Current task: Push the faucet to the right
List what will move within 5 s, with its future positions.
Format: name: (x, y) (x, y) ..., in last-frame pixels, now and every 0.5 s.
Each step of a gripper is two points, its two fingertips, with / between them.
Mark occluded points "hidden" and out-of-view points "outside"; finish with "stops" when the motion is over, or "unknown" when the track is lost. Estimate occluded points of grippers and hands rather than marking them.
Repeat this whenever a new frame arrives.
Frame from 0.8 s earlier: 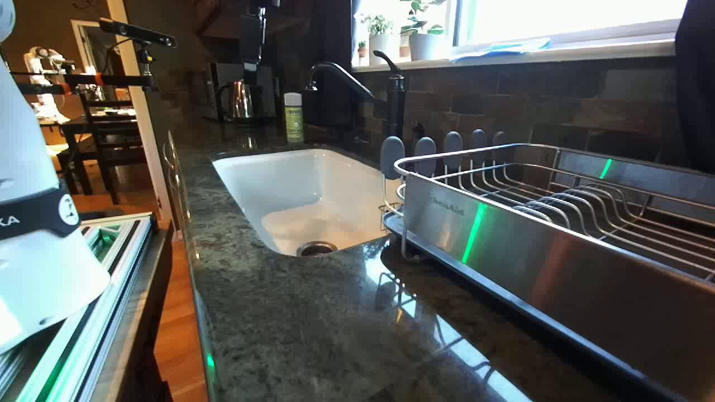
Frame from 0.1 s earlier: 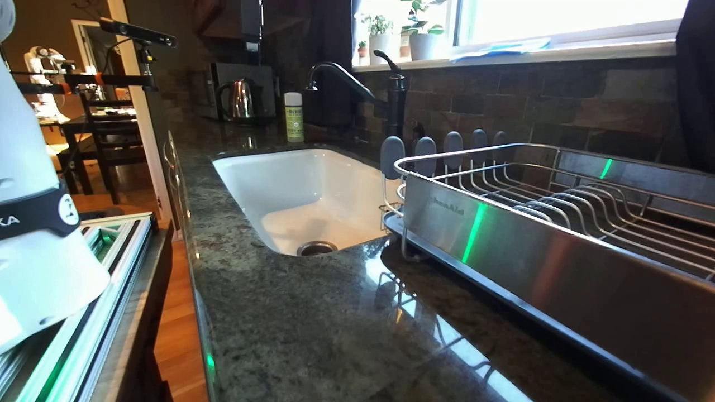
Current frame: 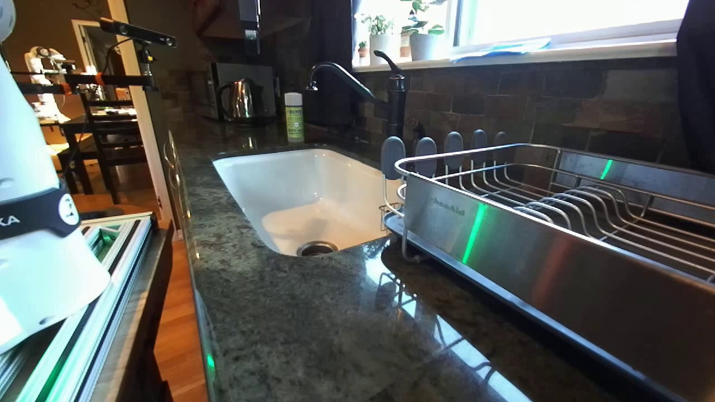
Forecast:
black faucet spout: (344, 79) (344, 79) (344, 79) (344, 79) (344, 79) (344, 79) (345, 79) (354, 79) (373, 79) (392, 80) (391, 80)
gripper: (255, 54)/(256, 53) (282, 33)/(281, 40) (301, 53)/(299, 53) (307, 66)/(307, 66) (317, 70)/(317, 70) (317, 70)/(317, 70) (318, 70)/(318, 70) (332, 72)/(332, 72) (360, 72)/(359, 72) (383, 73)/(383, 73) (361, 64)/(361, 64)

